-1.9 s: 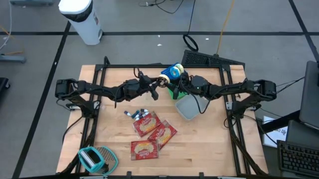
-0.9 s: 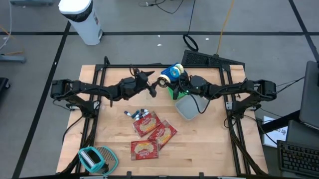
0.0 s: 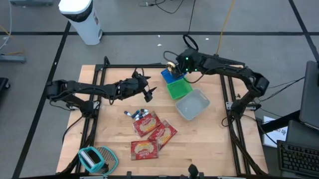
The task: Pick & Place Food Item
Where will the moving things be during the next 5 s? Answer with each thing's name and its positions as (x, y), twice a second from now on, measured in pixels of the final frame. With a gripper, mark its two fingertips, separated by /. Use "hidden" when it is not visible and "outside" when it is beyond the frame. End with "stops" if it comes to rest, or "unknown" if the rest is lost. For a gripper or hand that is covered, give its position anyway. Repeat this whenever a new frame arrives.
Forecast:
cream tape roll: (171, 67) (169, 73) (169, 73) (168, 75) (167, 76) (167, 75) (167, 75) (168, 75) (170, 74) stops
robot's right gripper: (172, 69)/(173, 68) (171, 75)/(172, 74) (171, 76)/(172, 75) (171, 76)/(173, 73) (170, 76)/(173, 73) (166, 76)/(169, 71) (166, 76)/(169, 71) (169, 74)/(173, 69) (175, 70)/(179, 66) (178, 69)/(182, 65) (171, 76)/(174, 71)

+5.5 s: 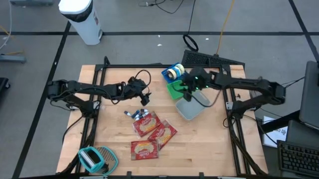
robot's left gripper: (145, 85)/(151, 93) (147, 86)/(152, 94) (147, 86)/(153, 94) (147, 86)/(152, 95) (135, 99)/(140, 108) (123, 105)/(125, 115) (127, 107)/(126, 118) (127, 111)/(127, 117) (129, 113)/(129, 115) (135, 106)/(135, 108) (154, 91)/(154, 93)
robot's right gripper: (178, 90)/(180, 86) (192, 120)/(191, 116) (195, 121)/(196, 118) (195, 125)/(195, 121) (195, 116)/(192, 110) (193, 114)/(192, 108) (192, 115)/(190, 109) (191, 115)/(190, 110) (191, 115)/(190, 110) (190, 111)/(189, 106) (182, 98)/(183, 94)

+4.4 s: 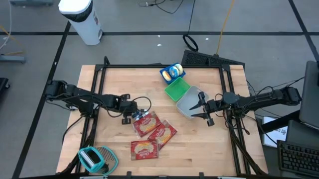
small blue and white eraser: hidden hidden (162, 93) (162, 92) (162, 92) (164, 92) (168, 91) (170, 90) hidden hidden hidden
robot's left gripper: (133, 109)/(133, 111) (152, 93)/(152, 95) (162, 91)/(162, 93) (160, 90)/(161, 92) (161, 90)/(161, 92) (161, 90)/(161, 92) (157, 86)/(160, 92) (155, 85)/(158, 93) (157, 89)/(160, 95) (156, 89)/(159, 96) (134, 100)/(138, 107)
robot's right gripper: (191, 114)/(190, 109) (184, 100)/(184, 97) (171, 96)/(172, 91) (160, 96)/(162, 91) (161, 94)/(162, 91) (161, 93)/(162, 92) (163, 92)/(164, 90) (177, 90)/(178, 88) (180, 87)/(181, 86) (177, 87)/(180, 84) (176, 87)/(180, 83)

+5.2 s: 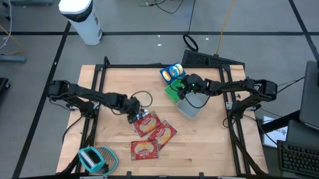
robot's left gripper: (132, 108)/(135, 114) (131, 112)/(134, 118) (132, 114)/(134, 118) (134, 110)/(134, 112) (147, 93)/(147, 95) (152, 91)/(153, 93) stops
robot's right gripper: (176, 86)/(179, 82) (175, 87)/(178, 83) (174, 88)/(177, 84) (174, 88)/(177, 84) (166, 92)/(169, 88) (158, 96)/(160, 91) (151, 97)/(153, 92) (152, 96)/(153, 93) (151, 96)/(152, 93) (151, 100)/(152, 95) (152, 95)/(154, 91)

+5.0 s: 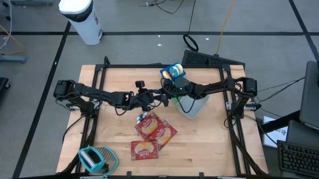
robot's left gripper: (151, 92)/(152, 93) (152, 93)/(152, 95) (152, 92)/(152, 94) (152, 92)/(152, 94) (152, 92)/(153, 96) (149, 86)/(152, 95) (146, 86)/(150, 93) (148, 86)/(152, 94) (148, 92)/(151, 100) (145, 104)/(147, 112) (144, 105)/(146, 112)
robot's right gripper: (152, 95)/(154, 91) (153, 95)/(155, 91) (153, 96)/(155, 92) (153, 95)/(154, 92) (154, 94)/(154, 93) (160, 94)/(161, 92) (180, 86)/(182, 84) (177, 86)/(180, 82) (172, 89)/(176, 83) stops

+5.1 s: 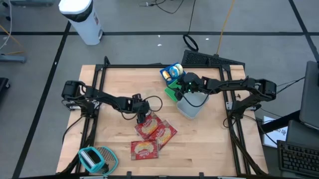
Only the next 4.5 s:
small blue and white eraser: hidden hidden hidden (164, 94) (166, 93) (166, 93) (166, 93) (166, 93) (168, 92) (171, 91)
robot's left gripper: (144, 105)/(146, 112) (145, 109)/(145, 112) (152, 95)/(152, 97) (162, 93)/(163, 95) (164, 92)/(165, 94) (164, 92)/(165, 94) (164, 92)/(165, 94) (164, 92)/(165, 95) (165, 91)/(168, 98) (153, 84)/(156, 91)
robot's right gripper: (172, 88)/(176, 84) (172, 88)/(176, 84) (169, 90)/(173, 86) (165, 93)/(168, 88) (163, 94)/(166, 90) (164, 95)/(165, 92) (164, 96)/(165, 93) (165, 95)/(165, 94) (166, 95)/(167, 93) (177, 88)/(178, 87)

